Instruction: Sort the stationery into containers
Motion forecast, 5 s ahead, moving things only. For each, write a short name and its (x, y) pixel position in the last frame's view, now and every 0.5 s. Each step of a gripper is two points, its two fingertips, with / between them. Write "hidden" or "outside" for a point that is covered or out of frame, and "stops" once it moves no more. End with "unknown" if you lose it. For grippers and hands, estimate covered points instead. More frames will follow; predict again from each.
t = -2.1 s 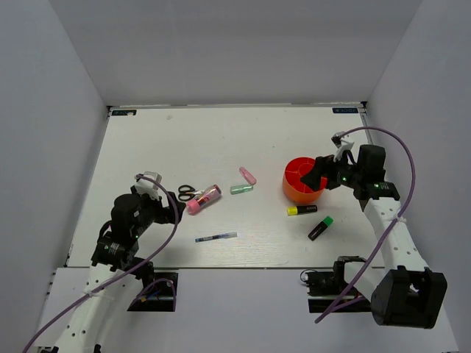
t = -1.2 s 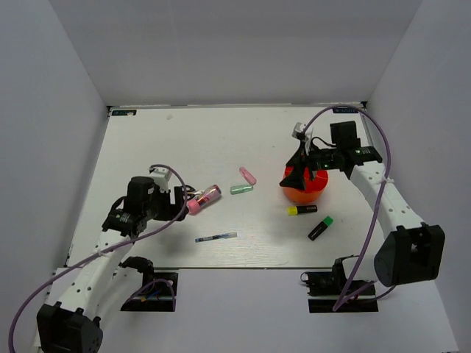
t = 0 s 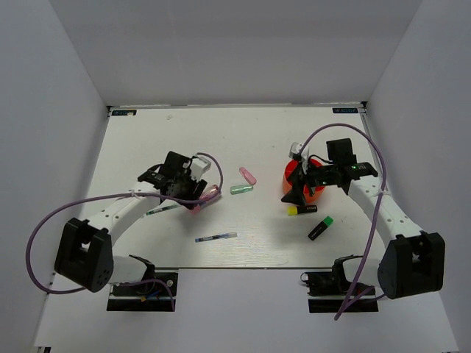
pink-capped clear tube: (204, 199) (204, 199) (204, 199) (204, 199) (204, 199) (204, 202) (207, 205) (210, 208) (218, 190) (250, 154) (289, 140)
robot's left gripper: (183, 195)/(196, 203) (140, 196)/(159, 192) (125, 200)/(145, 193) (124, 200)/(144, 192) (120, 201)/(140, 192) (119, 201)/(139, 193) (117, 202)/(137, 193) (115, 202)/(135, 193) (113, 204)/(133, 195) (114, 205)/(134, 196) (119, 205)/(139, 197)
robot's right gripper: (281, 199)/(285, 180) (250, 171)/(245, 151) (220, 203)/(204, 188) (200, 205)/(189, 190) (201, 209)/(191, 196) (203, 208)/(197, 200) (210, 216)/(200, 208) (212, 219)/(204, 212) (214, 207)/(211, 197) (234, 147)/(240, 137) (282, 136)/(289, 131)

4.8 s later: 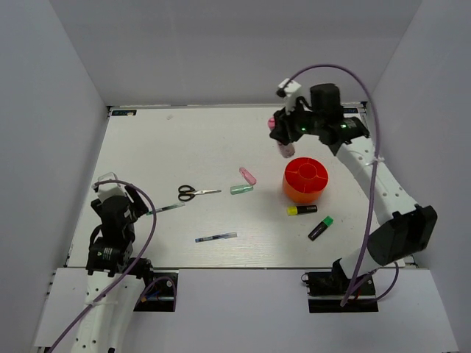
pink-capped clear tube: (281, 137) (301, 144) (311, 150) (314, 151) (312, 157) (310, 168) (308, 179) stops
robot's left gripper: (116, 206)/(136, 196) (120, 205)/(140, 197) (122, 205)/(142, 198) (123, 206)/(143, 198) (123, 206)/(143, 198) (124, 206)/(144, 198) (158, 199)/(158, 199) (185, 179)/(185, 179) (178, 188)/(182, 188) (177, 190)/(182, 190) (178, 186)/(183, 186)
robot's right gripper: (270, 134)/(277, 127) (293, 138)/(299, 134) (305, 145)/(311, 140) (308, 143)/(314, 139) (306, 150)/(312, 146) (303, 161)/(312, 154) (312, 153)/(312, 153) (306, 168)/(306, 168) (306, 174)/(306, 174) stops

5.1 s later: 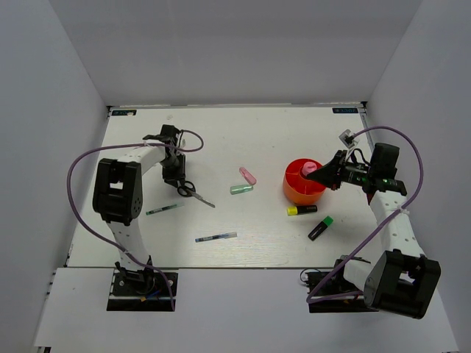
black-handled scissors: (194, 193) (196, 193) (196, 193) (196, 193) (196, 194) (196, 194) (196, 194) (196, 194) (196, 194) (209, 181) (259, 173)
robot's left gripper: (178, 186)/(184, 186) (173, 190)/(181, 188) (170, 183)/(178, 181) (174, 195)/(181, 193) (174, 198)/(181, 196) (176, 193)/(183, 191) (176, 194)/(182, 192) (176, 193)/(181, 192) (180, 192)/(180, 192) (189, 182)/(189, 182) (246, 162)/(246, 162)
robot's right gripper: (307, 174)/(307, 174) (307, 175)/(307, 175) (307, 175)/(307, 175) (307, 175)/(307, 175) (307, 175)/(307, 175) (307, 175)/(307, 175) (308, 175)/(308, 175) (309, 175)/(309, 175) (310, 174)/(310, 174) (313, 176)/(313, 176) (331, 170)/(331, 170)

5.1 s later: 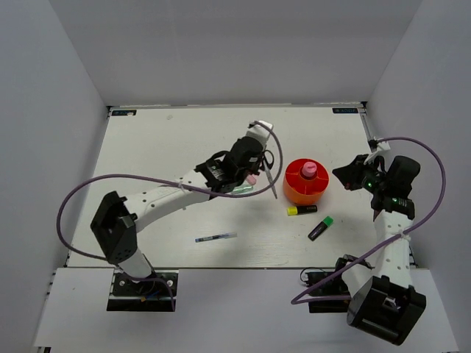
black-handled scissors: (269, 171) (289, 142) hidden hidden hidden hidden hidden (318, 163) stops
robot's left gripper: (254, 154)/(254, 154) (284, 119)/(284, 119) (285, 125)/(285, 125) (288, 136)/(288, 136) (290, 145)/(290, 145) (286, 148)/(299, 156) (275, 143)/(292, 153) (219, 150)/(223, 151) (184, 209)/(203, 216) (182, 214)/(200, 220) (182, 214)/(200, 219)
robot's right gripper: (334, 169)/(334, 169) (340, 168)/(340, 168) (344, 168)/(344, 168) (347, 167)/(347, 167) (349, 166)/(350, 166) (350, 166)/(351, 166) (343, 168)/(352, 167) (335, 170)/(335, 170) (316, 223)/(315, 210) (324, 238)/(320, 225) (323, 235)/(318, 223)

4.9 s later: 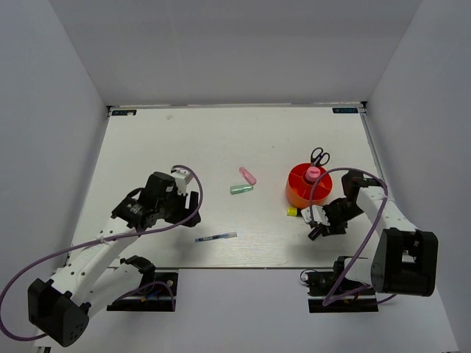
green-capped black highlighter: (320, 228) (320, 228) hidden hidden hidden (317, 180) (325, 170) (329, 164) (328, 169) (324, 175) (323, 182)
robot's left gripper: (182, 214)/(200, 219) (182, 215)/(200, 219) (182, 216)/(200, 220) (182, 215)/(200, 220) (182, 216)/(200, 220) (184, 215)/(201, 220) (184, 215)/(202, 220) (185, 217)/(202, 221) (185, 217)/(202, 222) (185, 218)/(202, 222) (191, 220)/(198, 221)
robot's right gripper: (324, 235)/(319, 222) (320, 239)/(314, 228) (320, 238)/(314, 231) (316, 236)/(314, 231) (298, 202)/(300, 197) (311, 172)/(316, 170) (335, 149)/(341, 149) (330, 156)/(336, 156) (327, 160)/(332, 160) (321, 163)/(332, 164) (336, 156)/(336, 156)

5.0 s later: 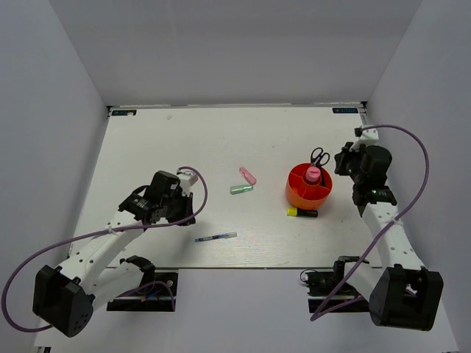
yellow-capped black highlighter: (302, 213) (302, 213) (302, 213) (302, 213) (299, 212) (292, 211) (288, 210) stops
robot's left gripper: (194, 220)/(195, 221) (228, 211)/(239, 215) (245, 212)/(246, 212) (242, 213)/(244, 214) (242, 211)/(244, 212) (234, 208)/(247, 212) (249, 204)/(257, 205) (260, 196)/(274, 196) (252, 203)/(264, 201) (265, 202)/(273, 214) (265, 200)/(265, 215)
robot's right gripper: (336, 155)/(336, 155) (313, 213)/(313, 213) (317, 221)/(317, 221) (321, 217)/(321, 217) (315, 216)/(315, 216) (303, 217)/(303, 217) (300, 212)/(301, 205) (321, 195)/(330, 184) (323, 197)/(332, 192) stops

